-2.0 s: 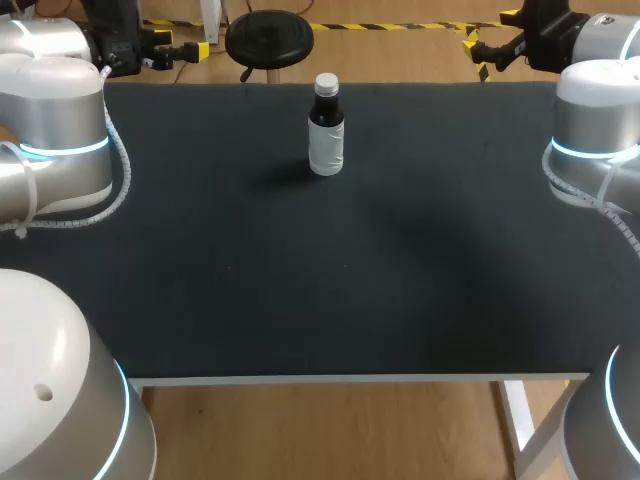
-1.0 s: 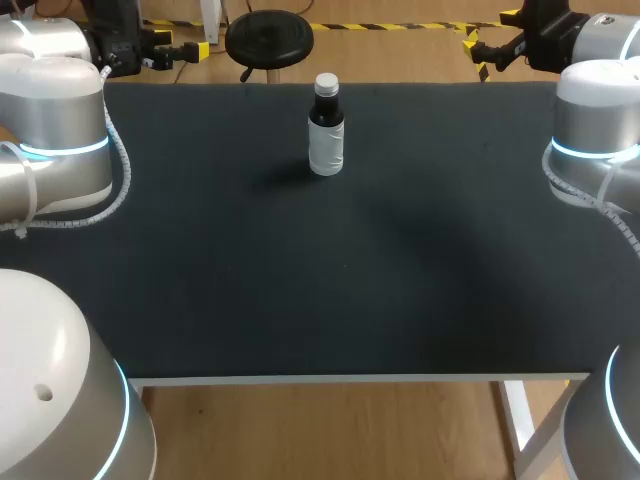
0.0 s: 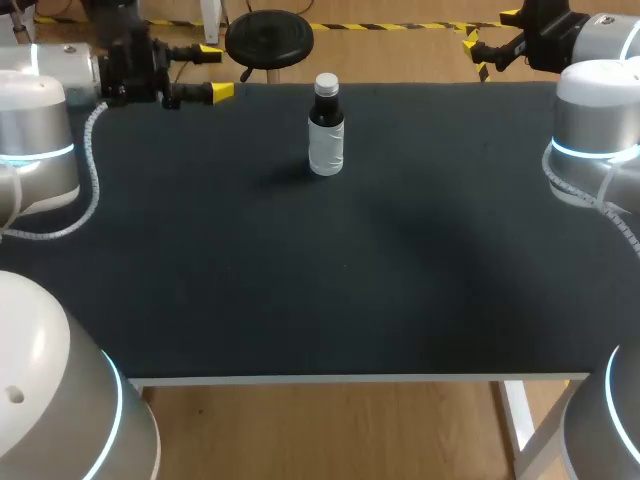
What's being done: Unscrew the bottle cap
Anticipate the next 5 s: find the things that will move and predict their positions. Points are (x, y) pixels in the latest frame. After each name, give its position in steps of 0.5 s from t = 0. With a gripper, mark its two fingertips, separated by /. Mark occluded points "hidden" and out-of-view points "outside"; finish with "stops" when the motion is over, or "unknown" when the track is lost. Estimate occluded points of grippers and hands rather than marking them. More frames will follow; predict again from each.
robot's left gripper: (222, 53)/(232, 81) (258, 70)/(257, 99) (289, 75)/(283, 102) (310, 79)/(302, 106) (324, 83)/(315, 109) (335, 85)/(324, 111) (340, 86)/(328, 113) (340, 93)/(333, 106) stops

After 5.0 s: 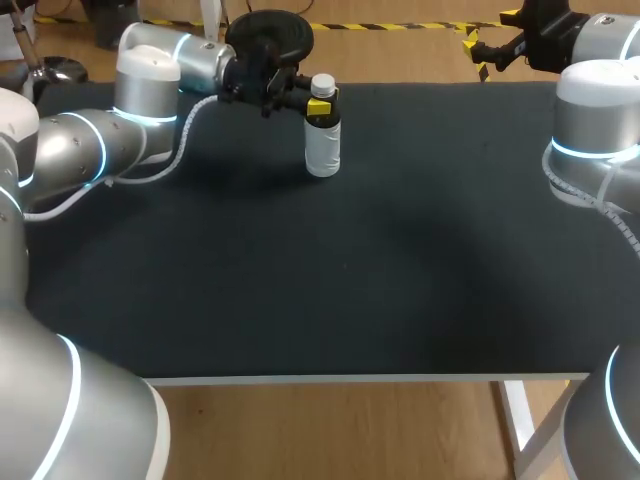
robot's right gripper: (465, 42)/(498, 16) (465, 42)/(498, 16) (445, 39)/(476, 12) (391, 34)/(422, 8) (356, 62)/(387, 39) (327, 78)/(358, 54) (306, 83)/(338, 61) (301, 85)/(334, 64) stops

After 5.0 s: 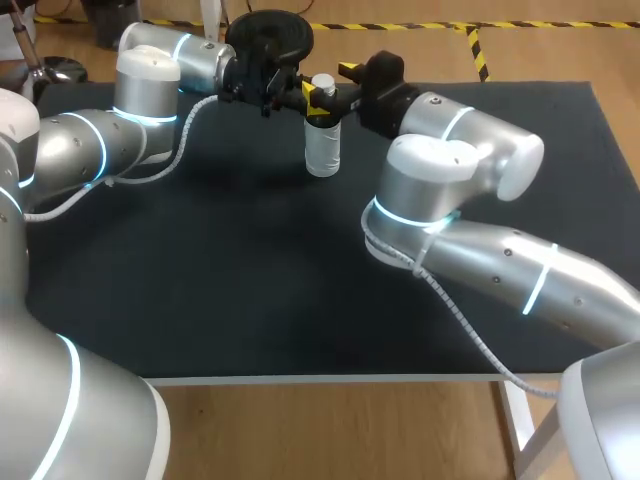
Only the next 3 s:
white bottle cap: (323, 85) (323, 84) (322, 84) (321, 84) (328, 72) (367, 65) (409, 73)
robot's right gripper: (304, 84)/(336, 67) (309, 81)/(330, 70) (309, 80)/(323, 72) (308, 82)/(319, 72) (312, 80)/(318, 69) (356, 53)/(359, 41) (405, 89)/(410, 80)

